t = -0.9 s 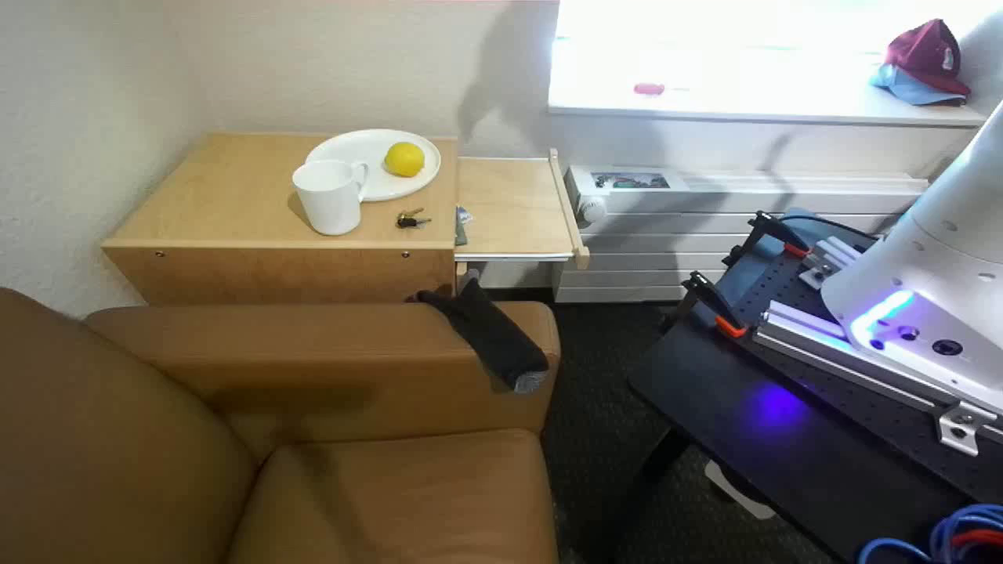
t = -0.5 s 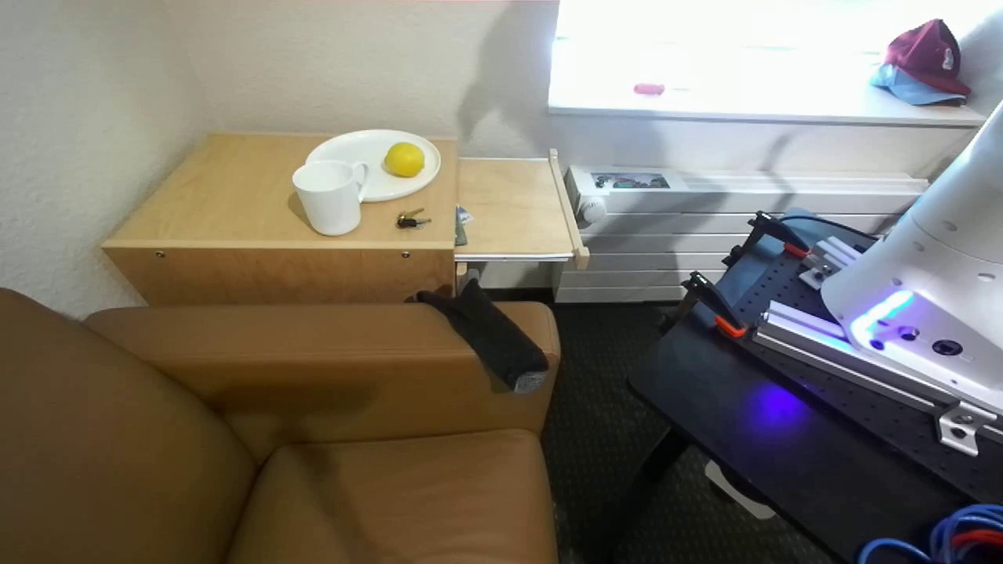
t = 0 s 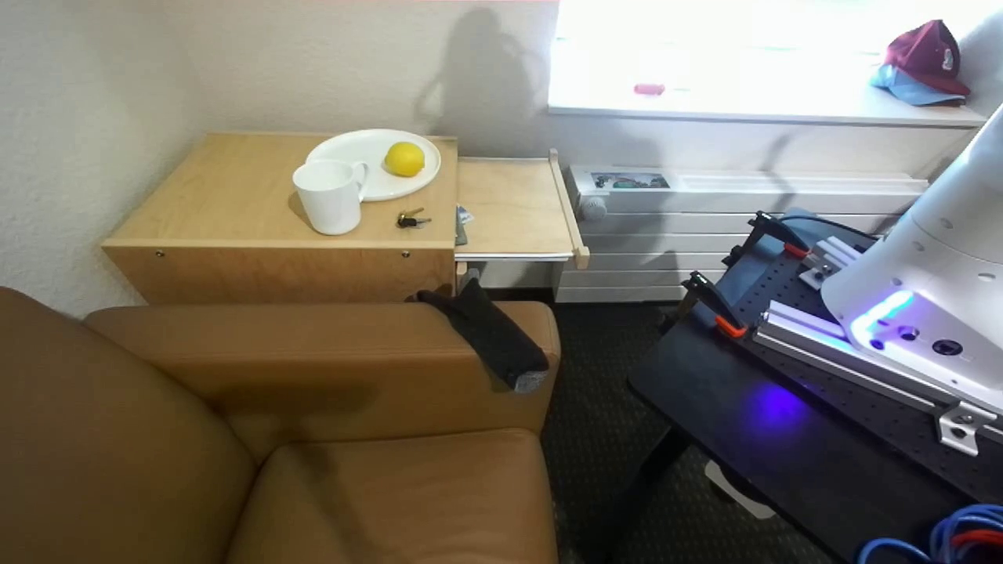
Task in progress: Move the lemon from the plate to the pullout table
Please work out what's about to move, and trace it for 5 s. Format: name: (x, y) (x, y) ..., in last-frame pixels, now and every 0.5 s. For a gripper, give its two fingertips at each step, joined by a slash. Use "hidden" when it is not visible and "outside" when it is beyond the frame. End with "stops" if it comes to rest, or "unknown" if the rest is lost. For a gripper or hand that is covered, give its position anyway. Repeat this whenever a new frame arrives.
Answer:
black robot gripper: outside (589, 25)/(650, 22) (540, 62)/(606, 65) (501, 89)/(571, 96) (478, 96)/(540, 108) (447, 103)/(494, 123) (427, 110)/(455, 135) (420, 118)/(426, 143) (420, 129)/(420, 154) (410, 141)/(404, 165) (413, 142)/(406, 163)

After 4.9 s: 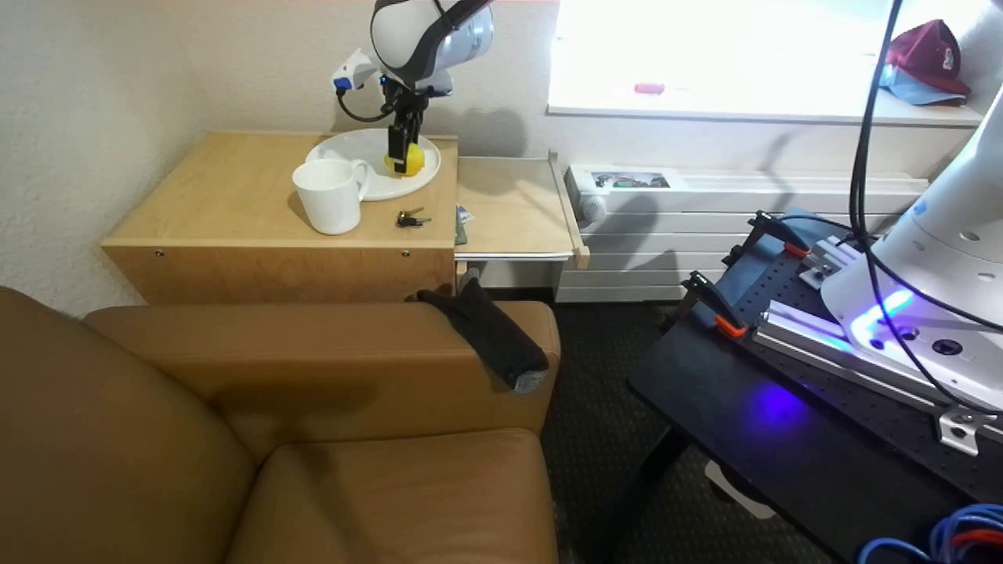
yellow lemon: (404, 160) (426, 132) (448, 105) (474, 94) (510, 117) (546, 139) (541, 154) (533, 168) (526, 180) stops
black robot gripper: (407, 149)/(400, 171) (429, 122)/(423, 143) (450, 96)/(445, 114) (475, 86)/(473, 103) (510, 108)/(510, 125) (545, 130)/(546, 147) (540, 145)/(542, 163) (532, 160)/(534, 178) (524, 173)/(527, 192) stops

